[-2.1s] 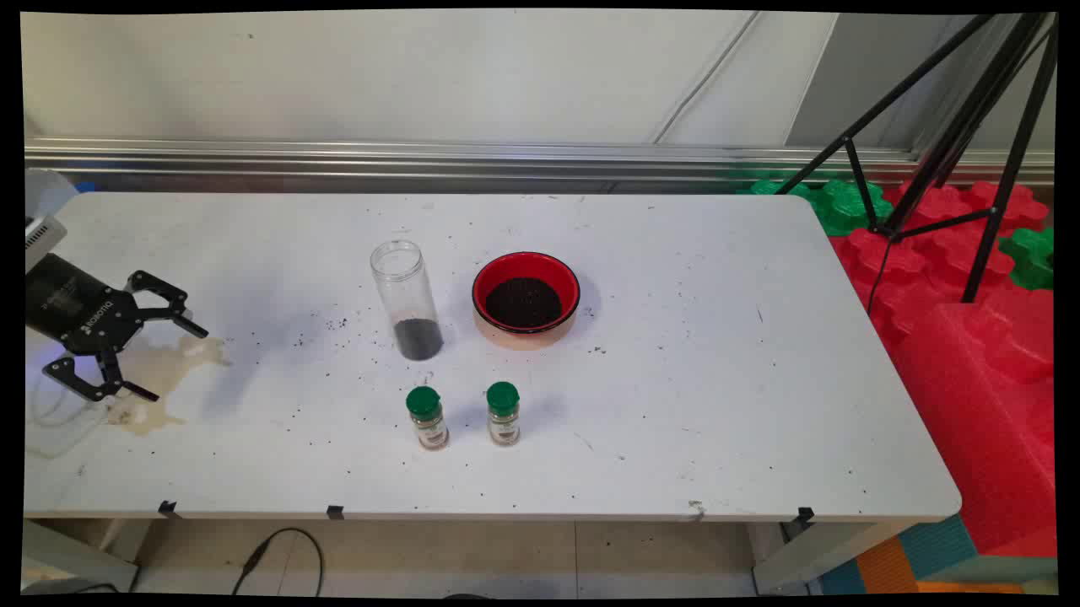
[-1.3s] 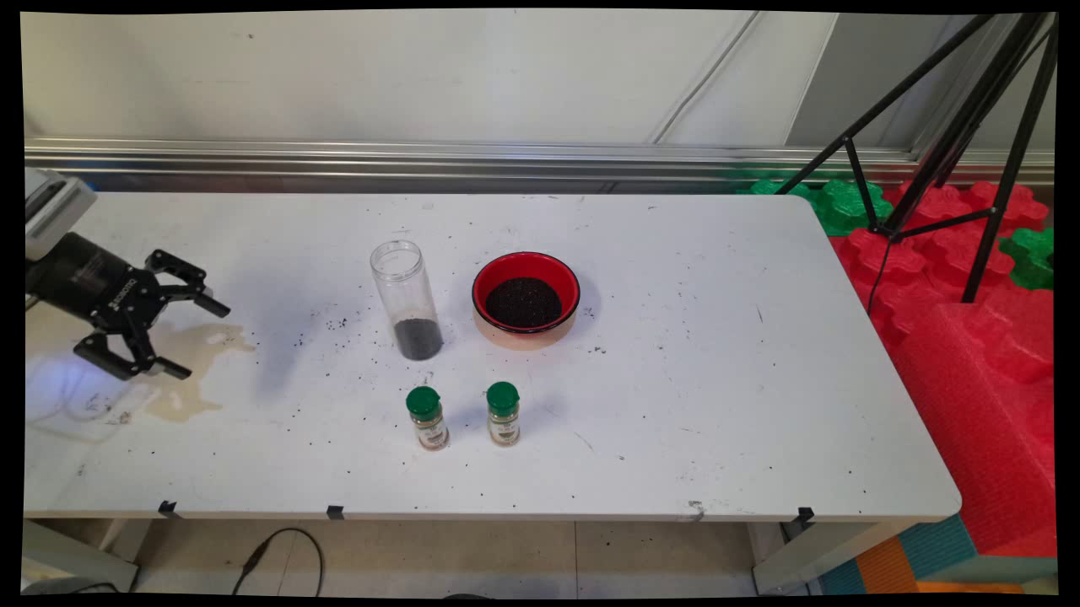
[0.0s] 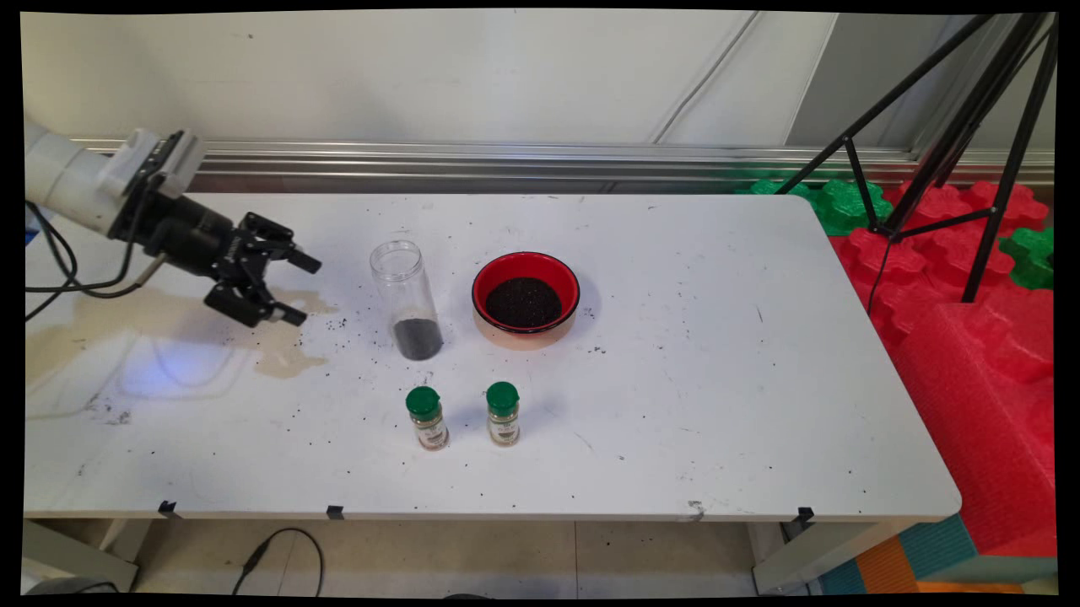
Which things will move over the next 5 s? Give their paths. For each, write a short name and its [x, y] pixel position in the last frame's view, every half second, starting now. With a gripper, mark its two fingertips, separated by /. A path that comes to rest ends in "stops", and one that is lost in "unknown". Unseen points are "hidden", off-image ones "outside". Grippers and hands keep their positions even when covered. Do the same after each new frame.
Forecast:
clear plastic jar: [407, 300] [407, 300] [407, 300] [407, 300] [408, 299] [410, 297] [414, 291] [420, 274] [425, 243] [429, 202] [436, 164]
black robot gripper: [319, 268]/[304, 320] [360, 262]/[348, 312] [389, 264]/[378, 315] [408, 266]/[399, 318] [419, 267]/[411, 318] [428, 268]/[420, 317] [436, 272]/[429, 308] [440, 257]/[436, 290] [443, 226]/[442, 258] [446, 184]/[448, 217] [455, 147]/[457, 181]

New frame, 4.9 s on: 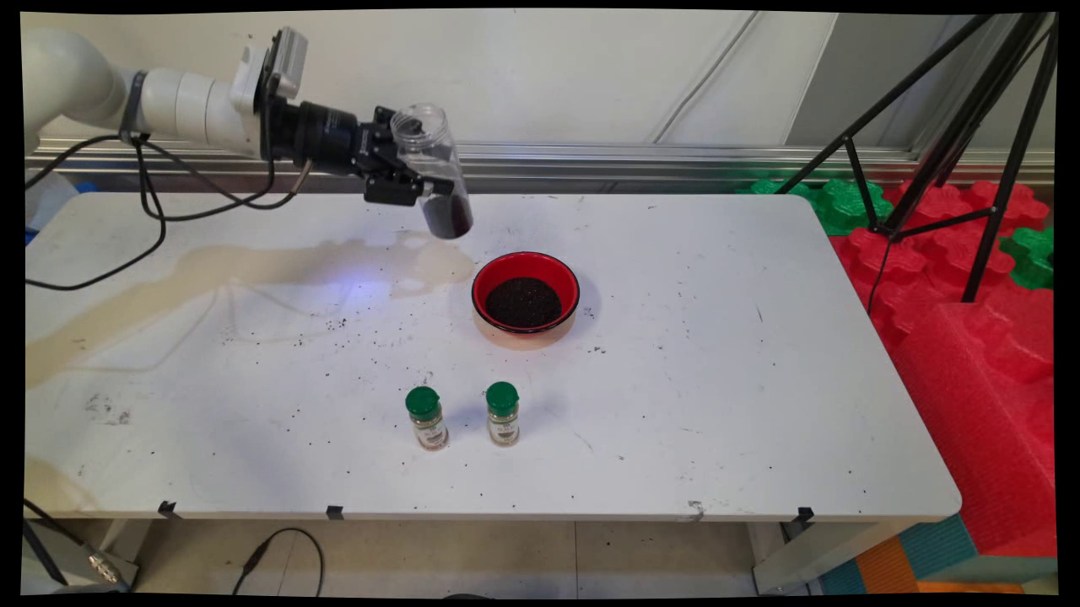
clear plastic jar: [432, 172] [448, 144] [467, 137] [482, 143] [495, 150] [502, 156] [510, 160] [515, 162] [521, 163] [524, 166] [528, 170]
black robot gripper: [451, 155]/[454, 187] [467, 128]/[467, 165] [488, 121]/[483, 167] [502, 127]/[497, 170] [515, 133]/[510, 176] [525, 139]/[519, 182] [535, 141]/[529, 182] [542, 145]/[533, 182] [546, 150]/[537, 181] [549, 157]/[538, 182] [552, 166]/[540, 182]

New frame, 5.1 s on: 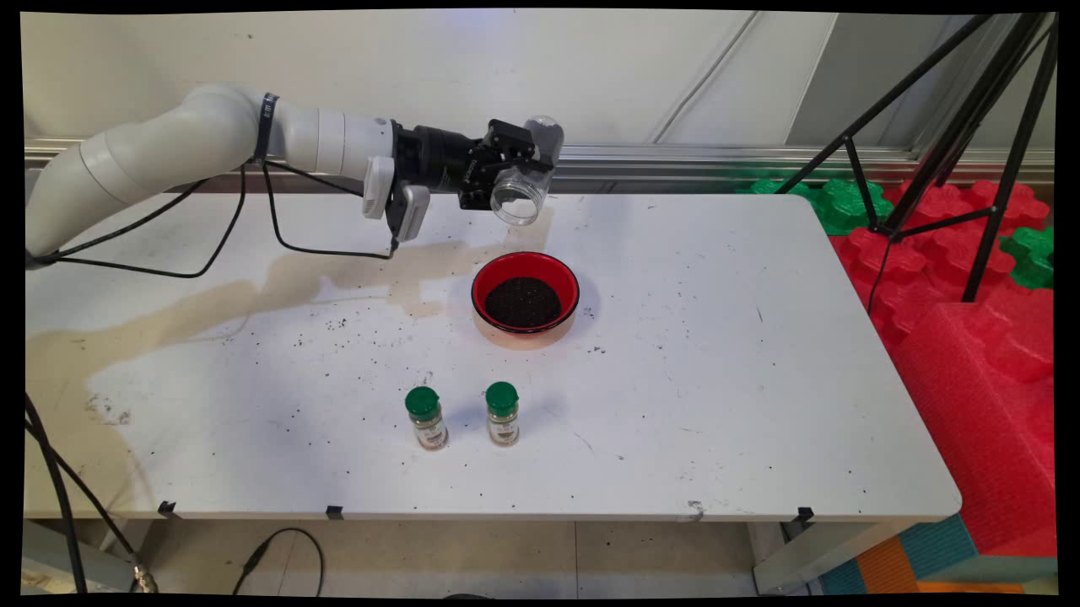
clear plastic jar: [528, 170] [530, 172] [533, 171] [537, 171] [541, 168] [544, 167] [546, 166] stops
black robot gripper: [552, 167]/[540, 182] [555, 172]/[542, 181] [558, 175]/[544, 177] [561, 178]/[547, 173] [562, 179]/[549, 170] [565, 179]/[551, 169] stops

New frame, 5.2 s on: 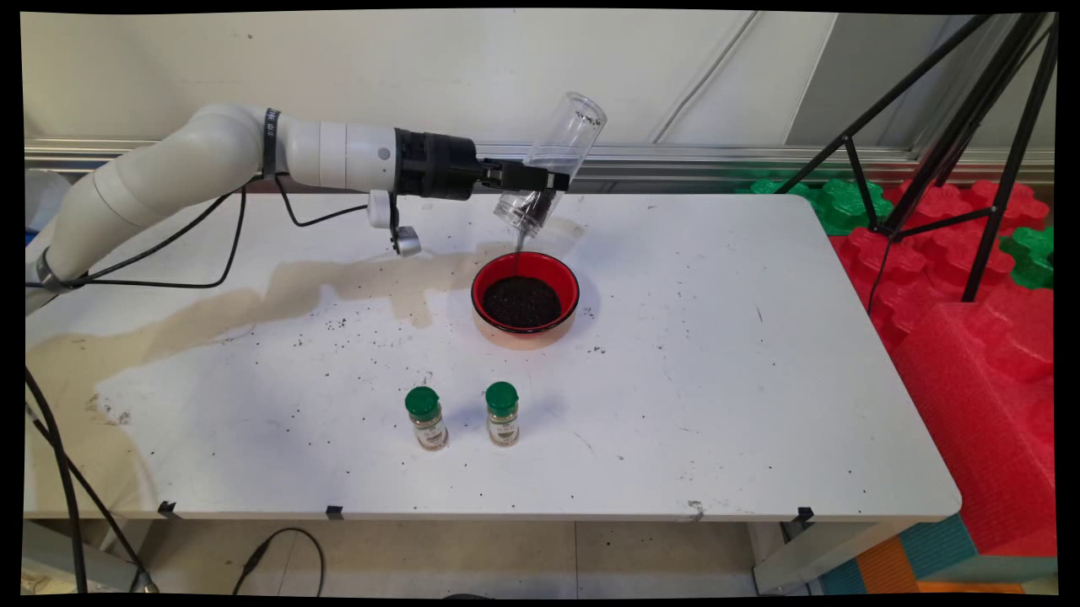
clear plastic jar: [552, 162] [553, 157] [553, 152] [552, 149] [549, 146] [547, 143] [540, 145] [533, 143] [525, 138] [515, 139] [507, 149]
black robot gripper: [569, 184]/[557, 165] [569, 180]/[558, 161] [569, 176]/[558, 157] [567, 175]/[557, 154] [564, 173]/[554, 153] [561, 172]/[550, 152] [555, 170]/[545, 153] [550, 164]/[538, 153] [543, 150]/[532, 150] [537, 140]/[523, 158] [529, 141]/[514, 170]

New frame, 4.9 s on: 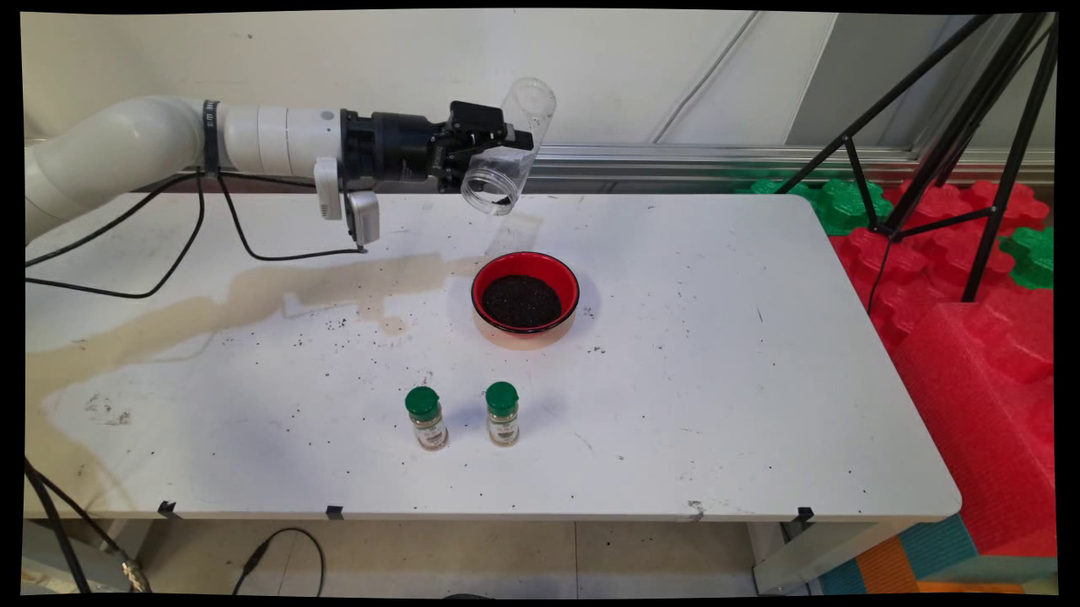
clear plastic jar: [510, 147] [499, 155] [489, 165] [477, 164] [464, 160] [443, 169] [412, 191] [385, 234] [370, 277] [372, 305] [376, 315]
black robot gripper: [532, 142]/[516, 167] [524, 140]/[508, 178] [514, 146]/[503, 191] [498, 144]/[494, 189] [480, 140]/[484, 184] [456, 149]/[465, 191] [426, 171]/[434, 210] [404, 214]/[405, 251] [392, 257]/[387, 294] [392, 285]/[387, 321] [398, 297]/[391, 334]

